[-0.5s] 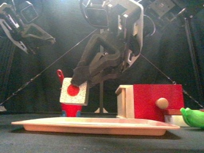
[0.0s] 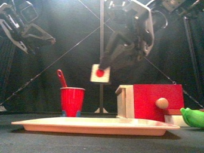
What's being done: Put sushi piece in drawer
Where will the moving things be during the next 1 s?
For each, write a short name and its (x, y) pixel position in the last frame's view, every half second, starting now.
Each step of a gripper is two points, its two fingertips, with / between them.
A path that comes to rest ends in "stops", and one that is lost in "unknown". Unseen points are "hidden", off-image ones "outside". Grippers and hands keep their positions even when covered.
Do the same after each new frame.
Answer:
white sushi piece with red center: (100, 74) (136, 72) hidden
right gripper: (100, 68)/(104, 72) (135, 68)/(137, 70) (144, 77)/(138, 73)

